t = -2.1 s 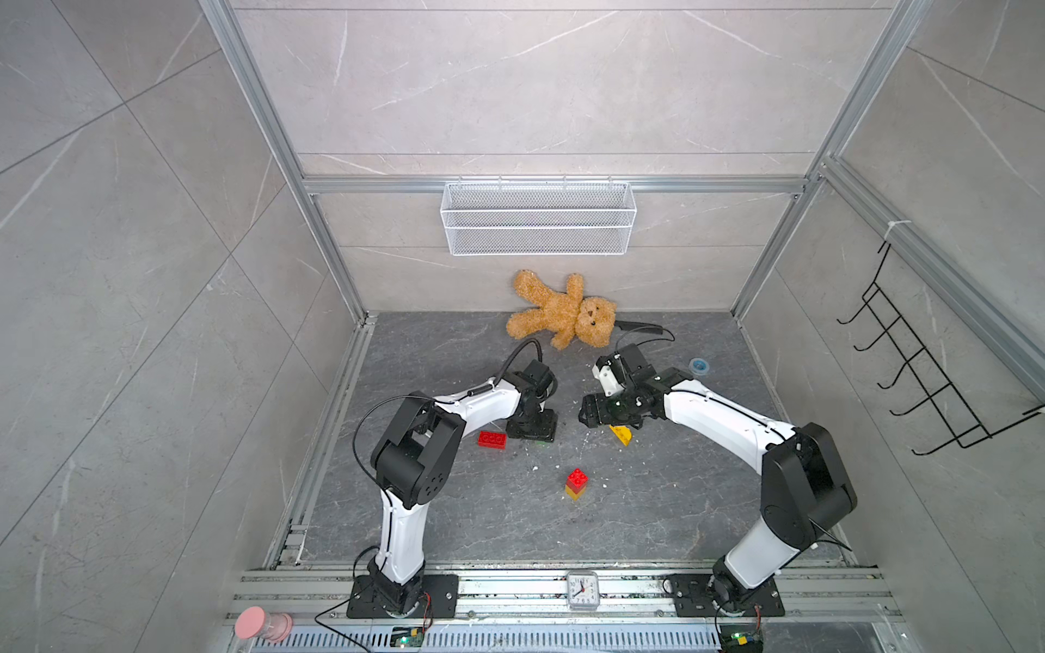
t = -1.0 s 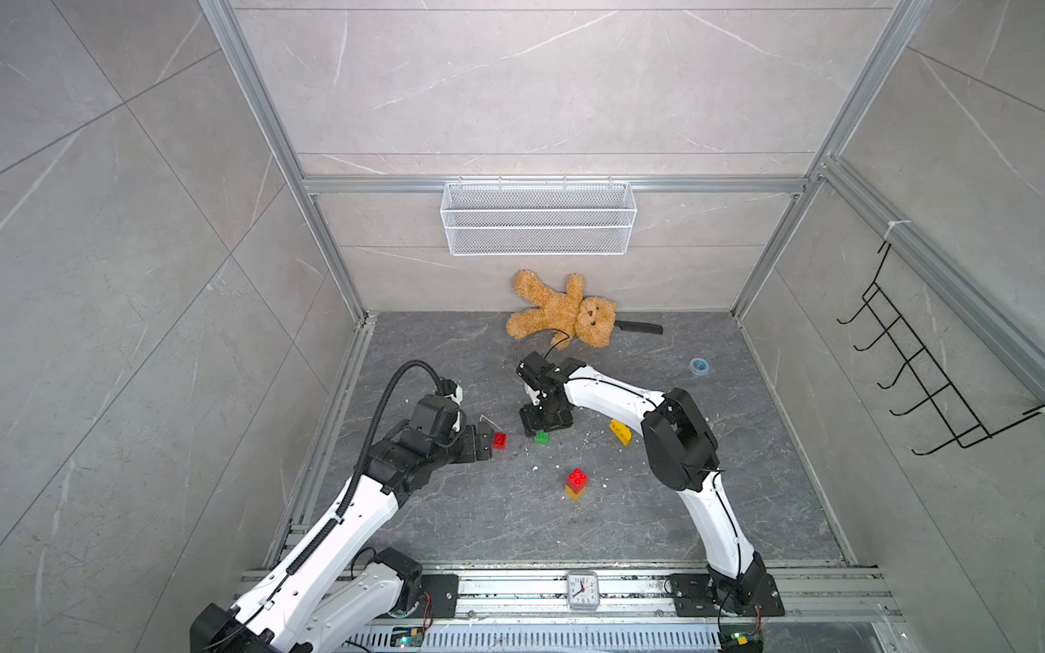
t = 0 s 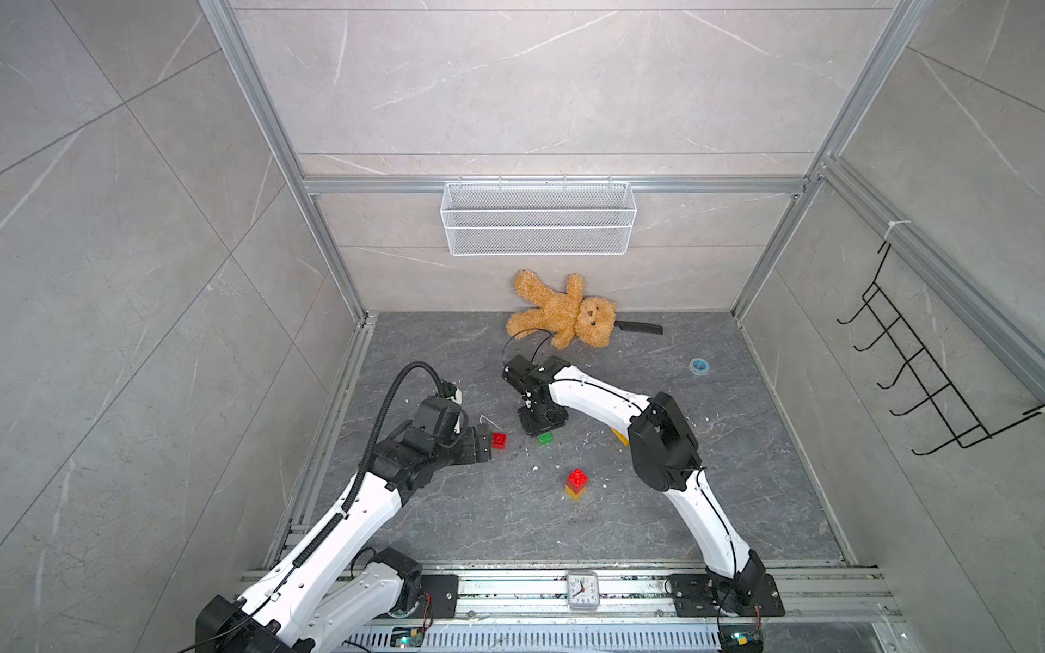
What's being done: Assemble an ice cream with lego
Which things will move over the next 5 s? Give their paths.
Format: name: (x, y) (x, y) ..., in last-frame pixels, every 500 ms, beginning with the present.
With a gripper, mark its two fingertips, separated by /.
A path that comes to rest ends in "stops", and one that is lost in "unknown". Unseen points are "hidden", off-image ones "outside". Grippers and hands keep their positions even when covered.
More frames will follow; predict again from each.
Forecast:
green lego brick: (542, 431) (544, 431) (544, 431) (546, 429) (553, 425) (577, 463) (580, 476) stops
robot's right gripper: (535, 433)/(548, 427) (536, 431)/(547, 426) (536, 432)/(549, 426) (538, 435)/(550, 429) (544, 429)/(555, 423) (574, 466)/(584, 457) (573, 483)/(582, 473) stops

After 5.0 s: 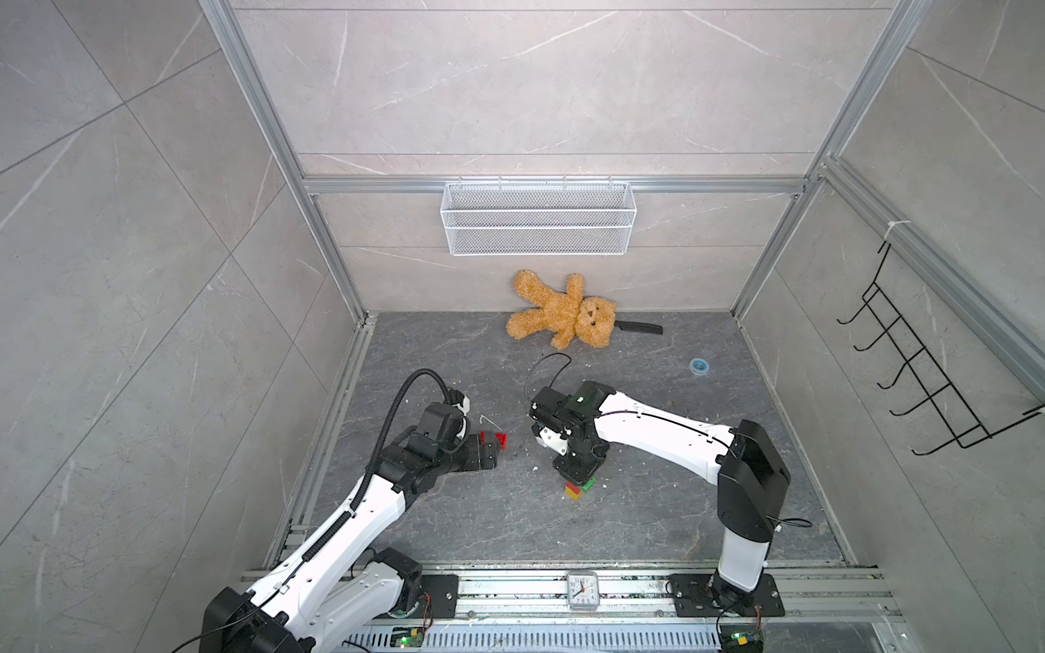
robot's left gripper: (459, 448)/(498, 445) (458, 449)/(498, 446) (458, 448)/(498, 445) (458, 446)/(497, 443) (457, 446)/(497, 443) (457, 446)/(497, 443) (456, 446)/(496, 444) (447, 436)/(490, 431) (408, 421)/(449, 404) (402, 434)/(437, 410) (398, 438)/(430, 411)
robot's right gripper: (575, 485)/(584, 475) (574, 484)/(584, 473) (570, 487)/(590, 466) (575, 470)/(590, 455) (578, 474)/(589, 464) (579, 478)/(587, 470) (579, 476)/(589, 467) (572, 459)/(586, 446) (520, 421)/(537, 404) (478, 428)/(494, 408) (479, 445)/(493, 424)

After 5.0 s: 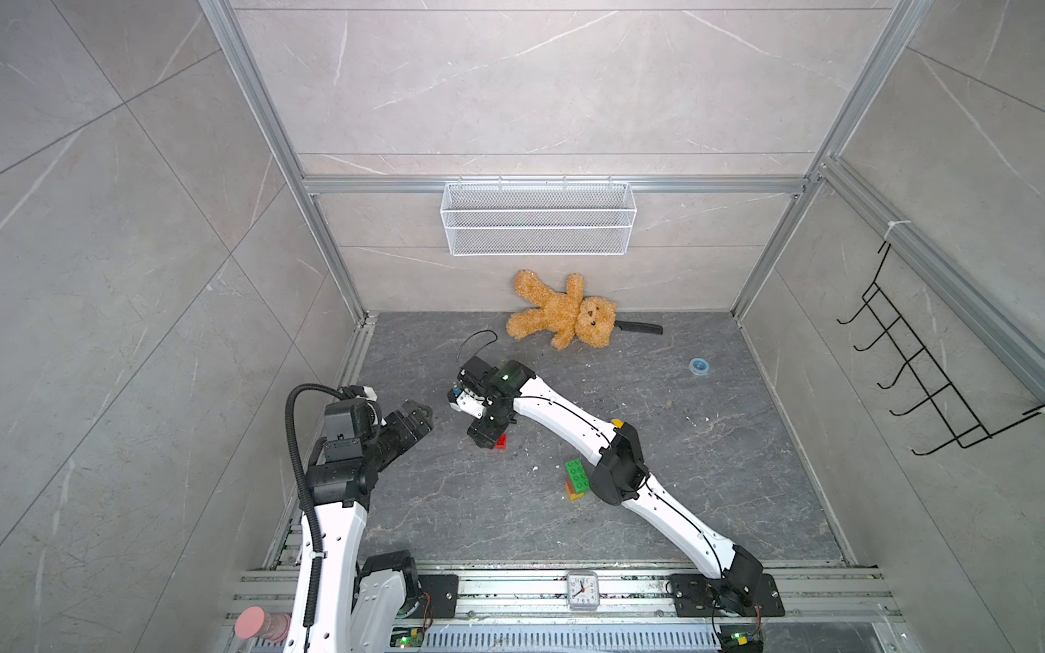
long red lego brick: (491, 439) hidden (488, 449) (508, 405) (514, 399) (516, 401) (514, 403) (511, 403) (510, 404) stops
robot's left gripper: (398, 438)/(430, 411) (402, 440)/(434, 413) (404, 439)/(436, 413) (471, 396)/(496, 395) (483, 387)/(507, 392) (486, 385)/(509, 396) (503, 385)/(516, 397) (508, 387)/(516, 398) (513, 389)/(518, 398) (512, 389)/(516, 395) (504, 379)/(511, 382)
robot's right gripper: (479, 445)/(493, 424) (488, 454)/(497, 440) (488, 455)/(495, 446) (505, 410)/(508, 404) (509, 407)/(510, 401) (511, 411)/(512, 405) (507, 412)/(506, 407) (506, 411)/(504, 406) (504, 414)/(502, 409) (505, 416)/(502, 411) (518, 407)/(519, 397)

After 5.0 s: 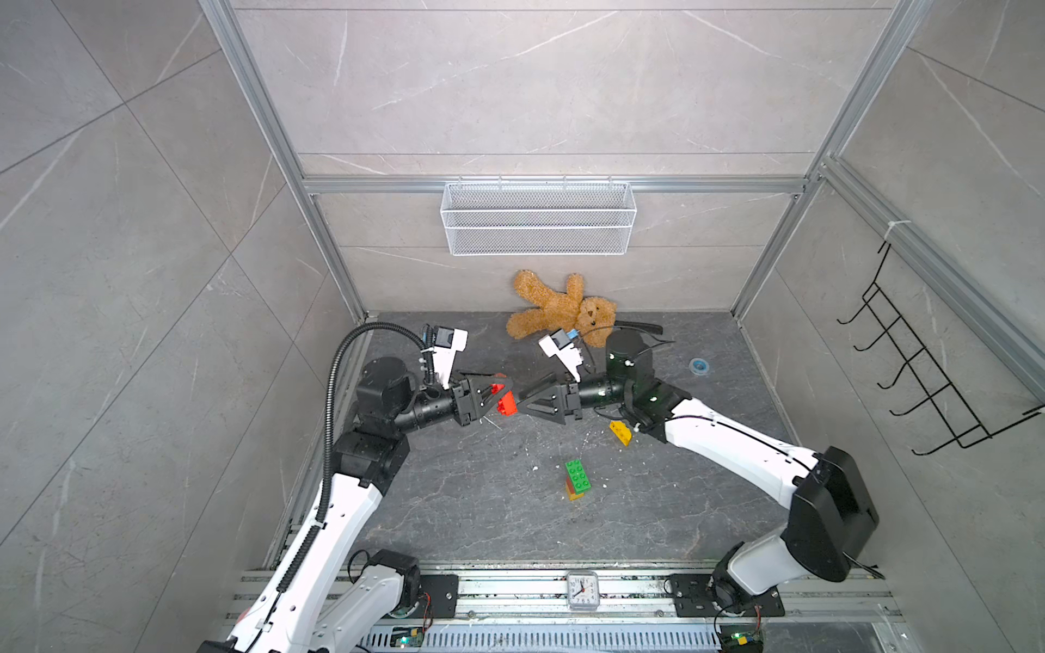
long red lego brick: (503, 400) (491, 433) (494, 456) (498, 457) (498, 457) (497, 457) (493, 457) (491, 457) (501, 450) (535, 444) (577, 464)
robot's left gripper: (504, 379)/(511, 382) (489, 423)/(502, 421) (493, 452)/(506, 451) (483, 442)/(511, 441) (406, 413)/(443, 400) (420, 424)/(456, 411) (406, 426)/(444, 412) (405, 427)/(443, 413) (403, 427)/(442, 413) (437, 425)/(469, 415) (490, 447)/(506, 444)
robot's right gripper: (518, 407)/(519, 397) (553, 400)/(568, 393) (551, 415)/(565, 409) (551, 418)/(572, 410) (495, 453)/(520, 443) (482, 467)/(508, 457) (476, 459)/(498, 450) (485, 460)/(499, 452) (488, 453)/(500, 446) (550, 430)/(562, 422) (573, 462)/(587, 457)

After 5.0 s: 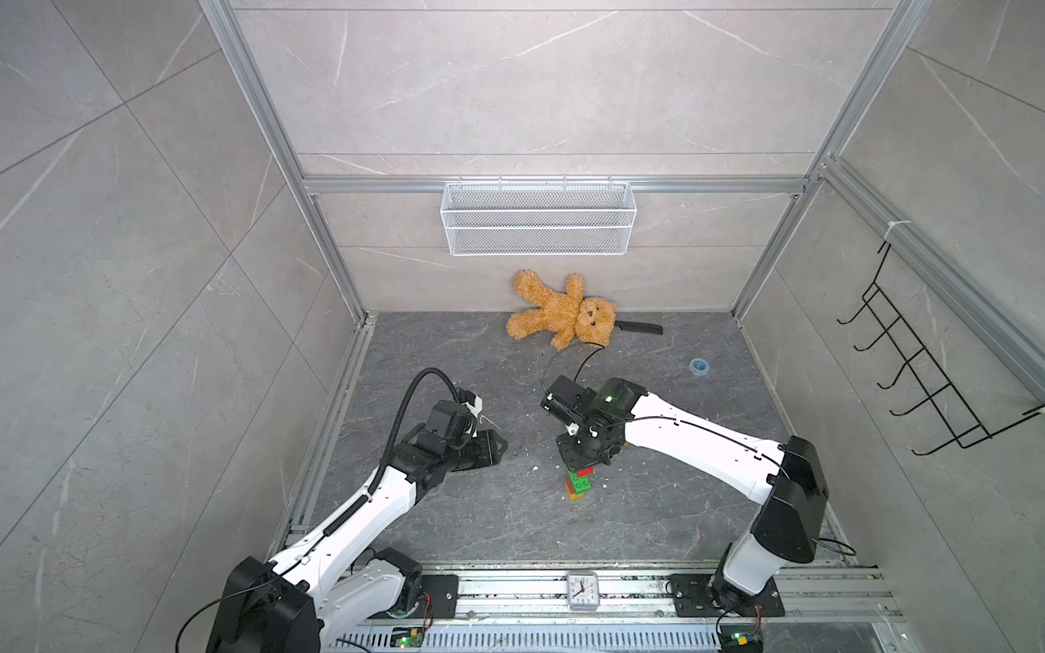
robot's right gripper: (572, 462)/(585, 458) (571, 470)/(585, 466) (570, 476)/(584, 471) (570, 477)/(584, 472) (571, 478)/(584, 472) (571, 478)/(584, 473) (571, 478)/(584, 473) (570, 485)/(593, 477) (570, 472)/(595, 464) (575, 475)/(591, 470) (577, 475)/(588, 472)

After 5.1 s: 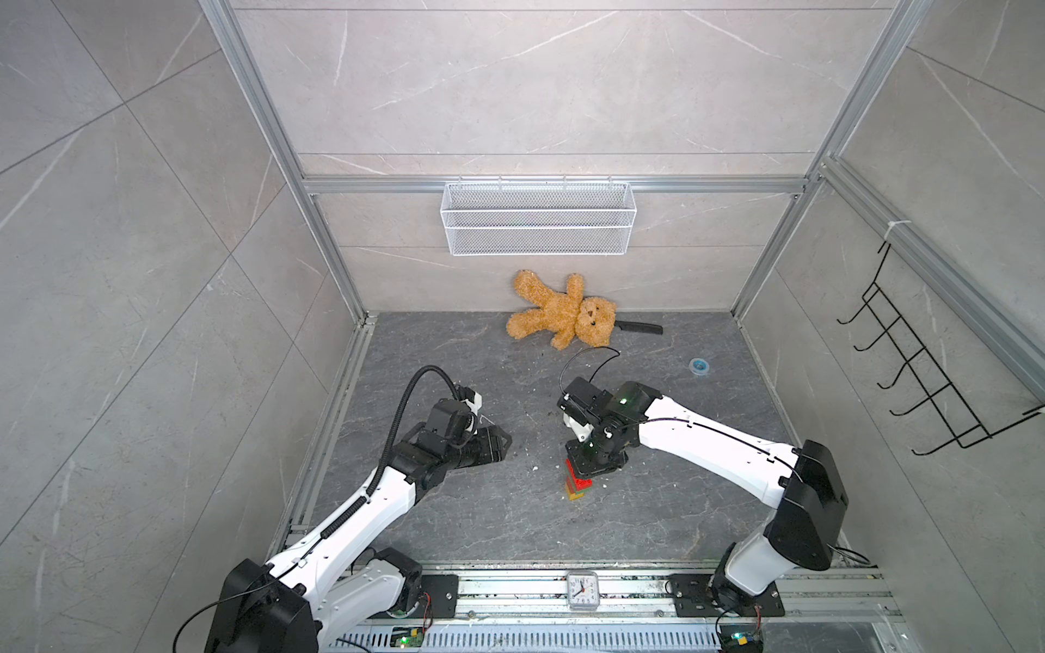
robot's left gripper: (487, 445)/(511, 440) (487, 444)/(511, 440) (487, 444)/(510, 439) (487, 444)/(510, 440) (485, 446)/(509, 441) (484, 446)/(508, 441) (499, 470)/(513, 468) (536, 492)/(547, 493) (562, 490)/(568, 490) (571, 496)/(576, 497) (564, 504)/(570, 505)
robot's right gripper: (577, 475)/(588, 472) (579, 471)/(589, 468) (579, 473)/(588, 471) (580, 474)/(588, 471) (576, 477)/(584, 474) (580, 474)/(596, 469) (599, 441)/(617, 438) (628, 416)/(650, 418) (615, 404)/(635, 410) (610, 408)/(630, 414) (605, 419)/(625, 424)

